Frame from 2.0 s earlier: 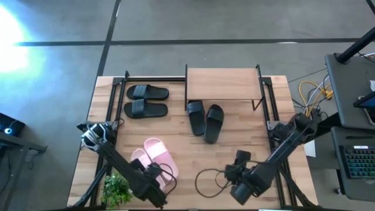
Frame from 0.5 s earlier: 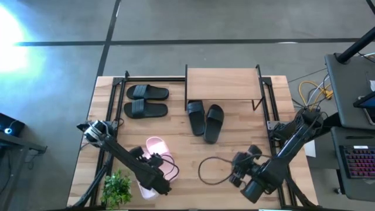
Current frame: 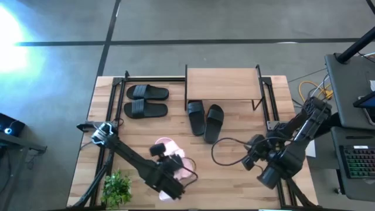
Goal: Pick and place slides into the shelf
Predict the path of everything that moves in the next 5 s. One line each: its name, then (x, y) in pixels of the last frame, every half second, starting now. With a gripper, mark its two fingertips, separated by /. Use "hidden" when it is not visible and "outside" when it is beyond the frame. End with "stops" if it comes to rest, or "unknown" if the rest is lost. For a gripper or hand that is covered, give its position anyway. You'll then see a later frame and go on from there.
pink slide: (165, 173) (182, 174) (198, 174) (212, 175) (212, 175) (212, 175) (211, 172) (225, 164) (236, 155) (235, 143) (234, 131)
robot's left gripper: (171, 161)/(171, 161) (201, 157)/(201, 157) (211, 159)/(212, 162) (202, 167)/(204, 177) (179, 159)/(181, 170) (163, 163)/(166, 173) (147, 157)/(152, 166) stops
robot's right gripper: (245, 146)/(248, 143) (249, 143)/(251, 140) (250, 145)/(253, 142) (251, 154)/(256, 149) (231, 171)/(234, 163) (219, 174)/(222, 166) (215, 166)/(217, 160) (227, 158)/(227, 158) (242, 138)/(242, 138) (240, 120)/(240, 119) (238, 122)/(240, 117)

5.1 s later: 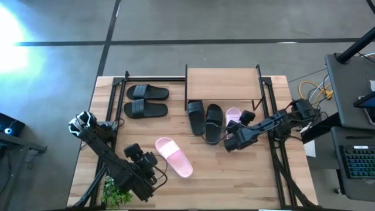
pink slide: (174, 157) (174, 157) (174, 157) (175, 156) (185, 159) (212, 170) (214, 176) (220, 174) (223, 173) stops
robot's left gripper: (148, 157)/(152, 166) (160, 153)/(165, 161) (167, 153)/(172, 159) (166, 145)/(171, 151) (180, 150)/(180, 150) (214, 158)/(214, 158) (224, 166)/(224, 167) (227, 166)/(227, 171) (219, 162)/(219, 174) (179, 160)/(180, 172) (154, 155)/(158, 165)
robot's right gripper: (238, 123)/(241, 117) (239, 131)/(244, 124) (250, 138)/(256, 132) (246, 144)/(251, 138) (246, 149)/(251, 143) (259, 158)/(265, 152) (268, 164)/(274, 158) (268, 164)/(274, 158) (266, 166)/(272, 160) (241, 179)/(244, 170) (226, 178)/(230, 170)

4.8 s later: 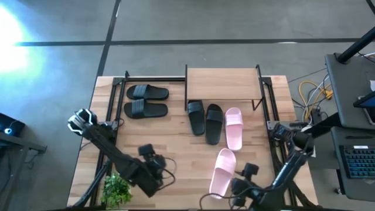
pink slide: (223, 173) (223, 172) (223, 171) (244, 176) (258, 154) (259, 144) (255, 143) (251, 139) (249, 134) stops
robot's left gripper: (161, 158)/(164, 169) (149, 149)/(152, 160) (146, 145)/(148, 156) (146, 144)/(148, 154) (146, 144)/(149, 155) (147, 144)/(150, 155) (152, 144)/(156, 154) stops
robot's right gripper: (232, 180)/(235, 171) (222, 174)/(227, 167) (226, 161)/(226, 160) (245, 168)/(245, 168) (259, 143)/(259, 143) (259, 129)/(259, 129) (252, 136)/(252, 136) (248, 129)/(248, 129) (248, 125)/(248, 125) (249, 126)/(249, 123) (248, 127)/(249, 121)

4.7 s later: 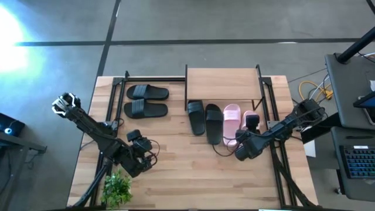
black slide: (146, 109) (146, 109) (146, 109) (146, 109) (146, 109) (145, 110) (144, 111) (149, 115) (171, 124) (196, 101) (207, 89)
robot's left gripper: (152, 144)/(156, 154) (153, 149)/(157, 159) (153, 144)/(158, 152) (138, 119)/(145, 125) (140, 110)/(147, 114) (135, 106)/(142, 110) (139, 109)/(139, 109) (142, 111)/(142, 111) (169, 112)/(169, 112) (192, 91)/(192, 91) (208, 79)/(208, 79)
robot's right gripper: (249, 126)/(250, 122) (245, 131)/(248, 124) (225, 153)/(231, 148) (224, 153)/(231, 149) (229, 159)/(235, 156) (229, 159)/(235, 156) (229, 157)/(236, 154) (230, 157)/(236, 154) (231, 155)/(237, 152) (235, 135)/(240, 133) (251, 109)/(253, 106)

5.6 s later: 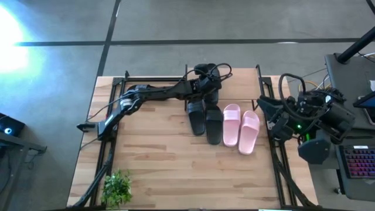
black slide: (148, 92) (148, 92) (148, 92) (147, 92) (147, 93) (150, 93) (154, 93) (159, 94) (171, 102) (191, 111) (204, 118)
robot's left gripper: (209, 74)/(209, 74) (208, 71)/(210, 77) (197, 80)/(199, 87) (159, 78)/(164, 83) (139, 93)/(144, 97) (142, 90)/(147, 93) (142, 93)/(144, 95) (148, 89)/(148, 89) (167, 94)/(167, 94) (187, 96)/(187, 96) (196, 106)/(196, 106)
robot's right gripper: (257, 100)/(260, 97) (256, 102)/(258, 99) (256, 102)/(259, 98) (255, 98)/(258, 94) (253, 99)/(257, 96) (253, 98)/(257, 95) (252, 100)/(256, 97) (253, 98)/(257, 95) (238, 107)/(244, 104) (222, 114)/(228, 107) (215, 117)/(220, 109)

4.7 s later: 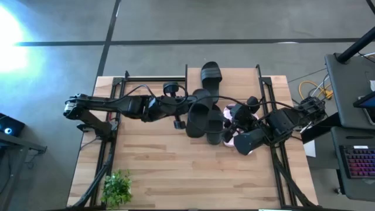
black slide: (199, 113) (207, 122) (208, 123) (210, 124) (214, 121) (222, 110) (230, 93) (234, 87) (236, 85) (237, 83) (238, 81)
robot's left gripper: (191, 100)/(191, 100) (200, 107)/(200, 107) (202, 112)/(202, 112) (202, 113)/(203, 115) (197, 120)/(197, 125) (170, 108)/(173, 114) (143, 104)/(148, 108) (142, 97)/(146, 102) (160, 84)/(163, 89) (166, 94)/(166, 96) (160, 86)/(160, 87)
robot's right gripper: (220, 114)/(226, 108) (212, 120)/(218, 112) (214, 119)/(219, 112) (217, 115)/(219, 112) (221, 110)/(221, 110) (228, 100)/(228, 100) (237, 84)/(237, 84) (251, 81)/(251, 81) (242, 78)/(242, 78) (243, 74)/(244, 74) (247, 77)/(247, 77)

